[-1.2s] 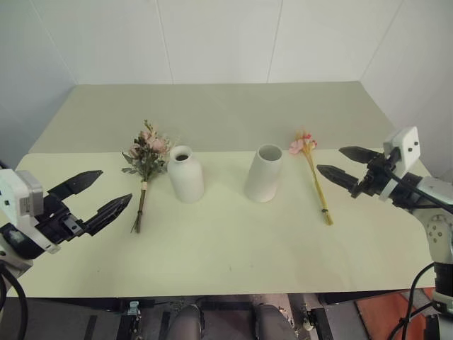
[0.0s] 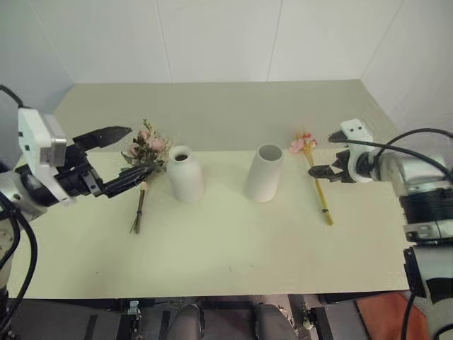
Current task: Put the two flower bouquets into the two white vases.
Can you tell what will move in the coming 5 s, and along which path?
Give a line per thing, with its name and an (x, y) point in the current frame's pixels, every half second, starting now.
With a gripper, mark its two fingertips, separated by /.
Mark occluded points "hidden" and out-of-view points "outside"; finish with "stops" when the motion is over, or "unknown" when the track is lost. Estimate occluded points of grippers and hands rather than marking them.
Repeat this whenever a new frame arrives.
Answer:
yellow wheat bouquet with pink flowers: (311, 169) (310, 167) (319, 73) (308, 53) (292, 56) (276, 60) (267, 103) (271, 103) (274, 103) (272, 102) (277, 103)
pink rose bouquet with leaves: (145, 166) (145, 166) (143, 167) (142, 167) (142, 167) (141, 167) (142, 167) (144, 166) (145, 165) (140, 165) (115, 113)
left gripper: (132, 130)/(155, 166) (136, 135)/(160, 170) (133, 129)/(158, 164) (133, 128)/(157, 163) (133, 130)/(157, 163) (134, 132)/(157, 164) (136, 148)/(158, 172) (139, 167)/(158, 183) (142, 186)/(159, 193) (142, 192)/(148, 196) (124, 150)/(128, 154)
right gripper: (328, 140)/(308, 172) (315, 152)/(313, 178) (313, 97)/(312, 105) (300, 88)/(298, 92) (284, 95)/(281, 99) (267, 102)/(265, 106) (274, 121)/(266, 133) (277, 131)/(272, 153) (280, 141)/(279, 172) (282, 140)/(279, 170) (285, 141)/(281, 170)

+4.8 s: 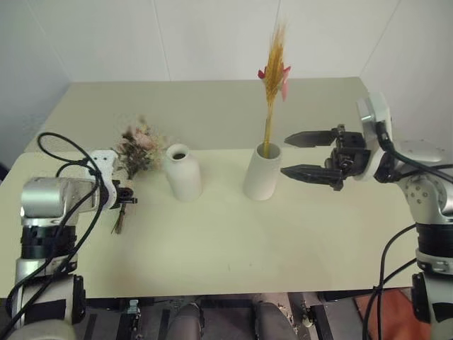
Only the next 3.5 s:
yellow wheat bouquet with pink flowers: (272, 102) (285, 103) (277, 102) (277, 102) (277, 102) (276, 103) stops
pink rose bouquet with leaves: (133, 165) (88, 35) (166, 18) (181, 46) (185, 67) (185, 79) (185, 91) (185, 101)
left gripper: (133, 196)/(137, 200) (111, 81)/(115, 84) (182, 70)/(185, 73) (188, 100)/(190, 103) (190, 120)/(194, 123) (165, 137)/(173, 150) (140, 154)/(153, 178) (118, 163)/(134, 195)
right gripper: (284, 141)/(280, 169) (287, 142)/(283, 171) (294, 143)/(287, 171) (296, 142)/(287, 171) (297, 141)/(287, 169) (304, 145)/(294, 171) (312, 150)/(300, 173) (320, 154)/(307, 176)

